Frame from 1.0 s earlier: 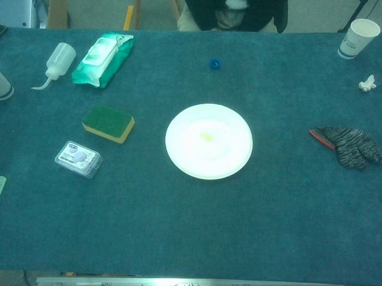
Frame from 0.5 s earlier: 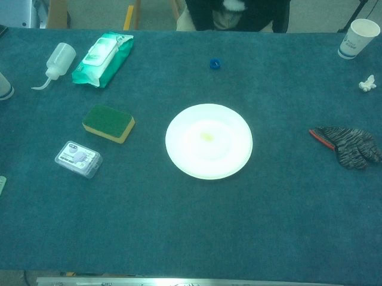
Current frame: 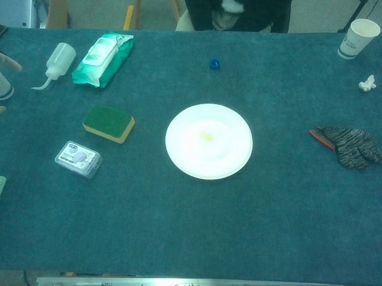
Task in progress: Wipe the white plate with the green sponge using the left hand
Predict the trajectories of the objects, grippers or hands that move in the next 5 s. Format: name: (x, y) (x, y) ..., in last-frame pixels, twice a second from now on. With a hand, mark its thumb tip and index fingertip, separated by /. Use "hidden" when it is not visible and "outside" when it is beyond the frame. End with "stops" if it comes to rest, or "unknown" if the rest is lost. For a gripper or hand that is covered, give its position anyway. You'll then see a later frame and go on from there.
green and yellow sponge: (109, 123) (109, 123) (109, 123) (109, 123) (107, 124) (115, 114) (137, 118) (162, 127) (179, 132) (186, 130) (190, 128)
five-fingered robot hand: (6, 108)/(21, 70) (61, 120)/(85, 90) (73, 127)/(98, 99) (86, 130)/(107, 104) (89, 129)/(106, 107) (94, 117)/(114, 95) (117, 120)/(138, 99) (142, 126)/(164, 107) (160, 129)/(182, 111) (169, 126)/(191, 110) (173, 123)/(195, 107)

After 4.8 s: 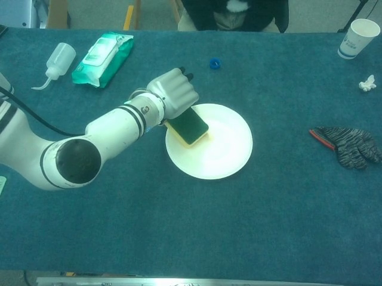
green and yellow sponge: (186, 125) (196, 132) (201, 132) (192, 123) (199, 135) (201, 134) (183, 118) (150, 107) (125, 109) (111, 113) (111, 113)
five-fingered robot hand: (169, 120)/(190, 104) (179, 127)/(202, 112) (185, 127)/(207, 112) (176, 119)/(197, 103) (182, 129)/(204, 114) (184, 129)/(207, 114) (166, 114)/(187, 98) (131, 105)/(152, 86) (104, 107)/(129, 78) (81, 101)/(106, 64) (70, 90)/(88, 49)

